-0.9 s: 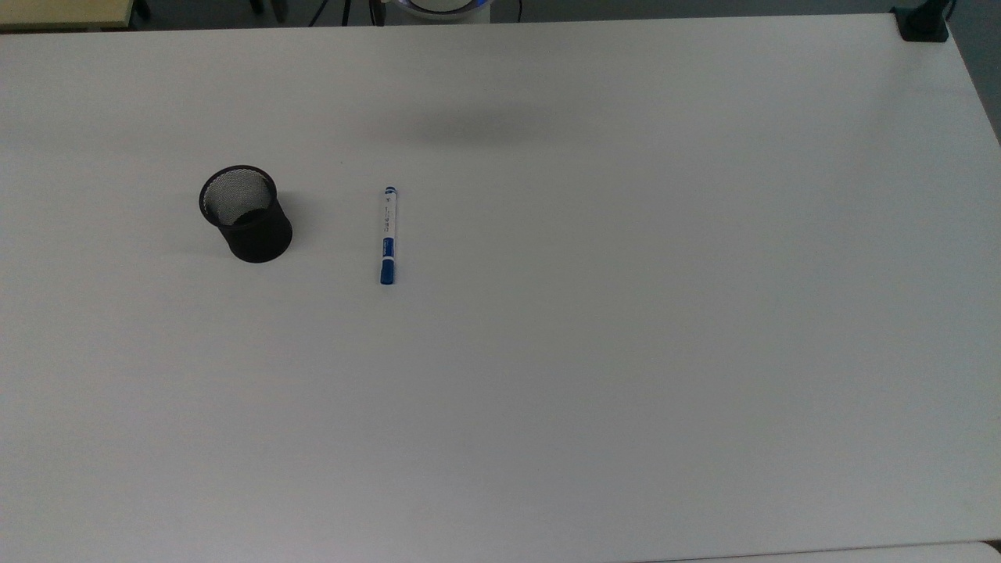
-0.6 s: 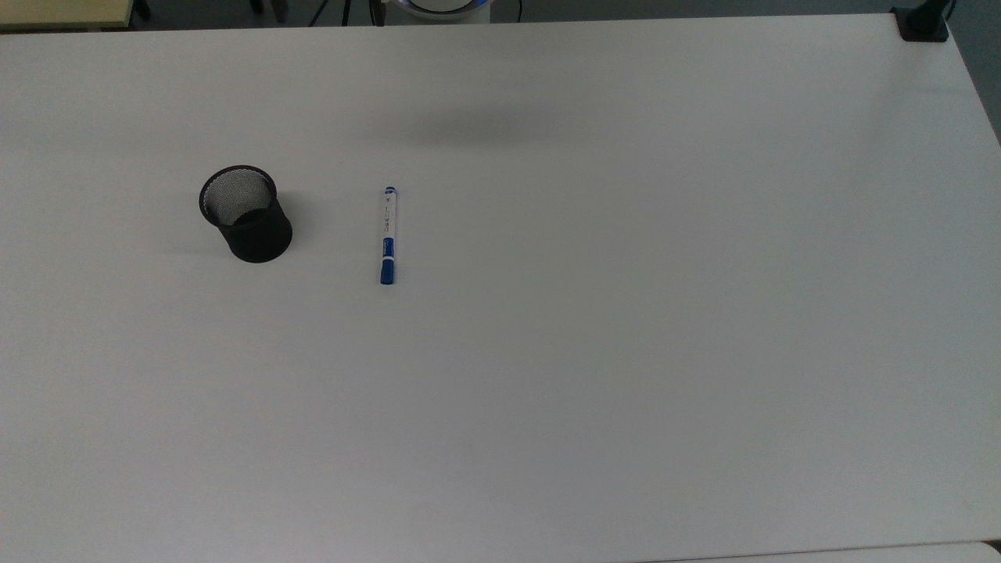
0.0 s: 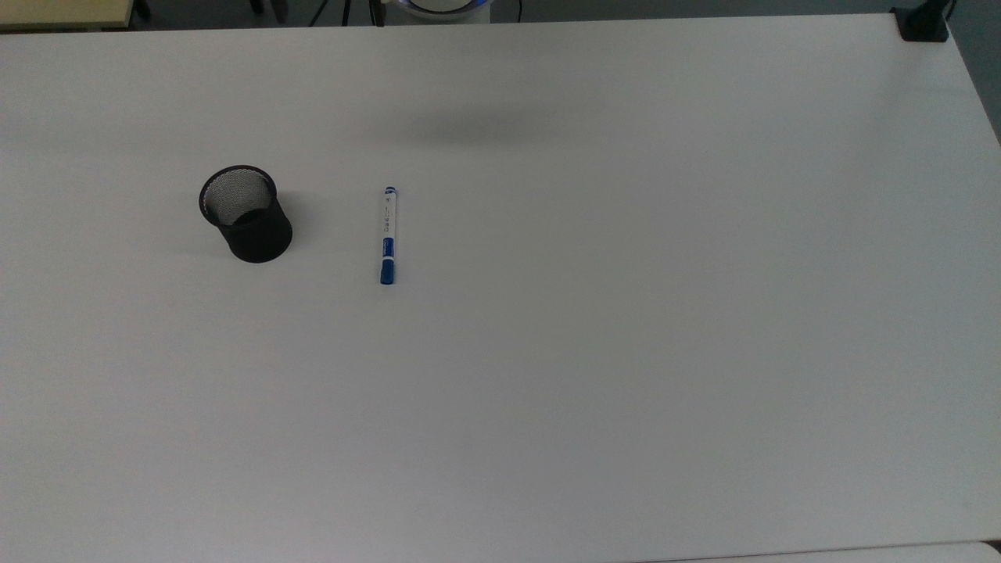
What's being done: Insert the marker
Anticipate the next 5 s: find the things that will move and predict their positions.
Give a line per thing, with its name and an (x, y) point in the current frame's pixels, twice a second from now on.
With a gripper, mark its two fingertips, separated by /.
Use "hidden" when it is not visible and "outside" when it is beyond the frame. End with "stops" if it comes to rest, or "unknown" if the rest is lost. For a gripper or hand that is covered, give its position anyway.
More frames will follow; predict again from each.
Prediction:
blue and white marker: (389, 236) (389, 236) (389, 236) (389, 236) (389, 236) (388, 237) (363, 227) (283, 188) (225, 177) (215, 205) (221, 222)
gripper: (286, 18)/(375, 20) (288, 30)/(377, 23) (284, 108)/(367, 100) (311, 196)/(385, 199) (348, 250)/(411, 259) (367, 268)/(403, 274) (364, 267)/(377, 270) (261, 191)/(276, 196) (197, 194)/(212, 199) (182, 220)/(197, 224) (195, 243)/(209, 247)

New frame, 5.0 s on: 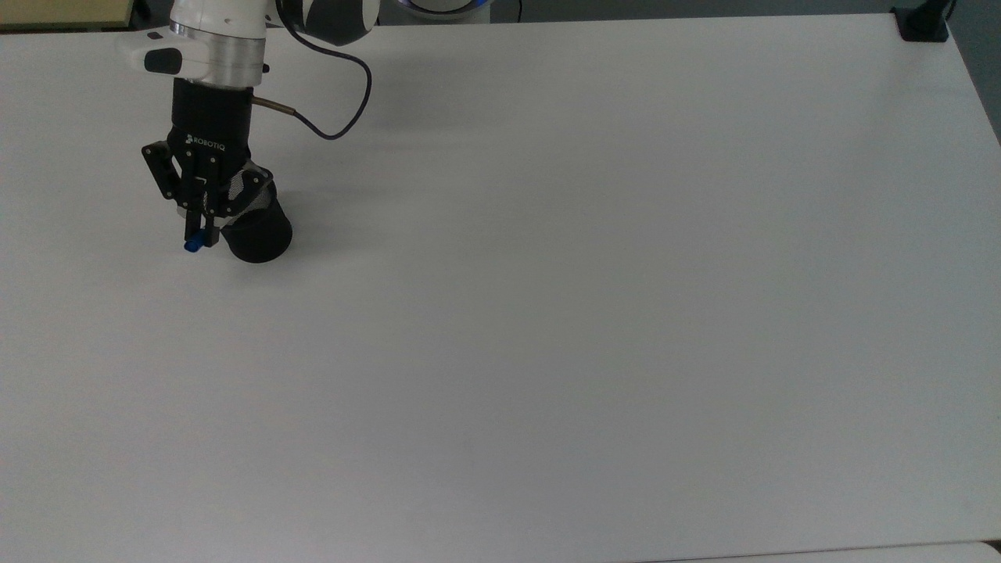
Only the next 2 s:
gripper: (195, 243)/(209, 247) (168, 230)/(206, 241) (142, 190)/(214, 214) (178, 97)/(257, 125) (261, 15)/(343, 39)

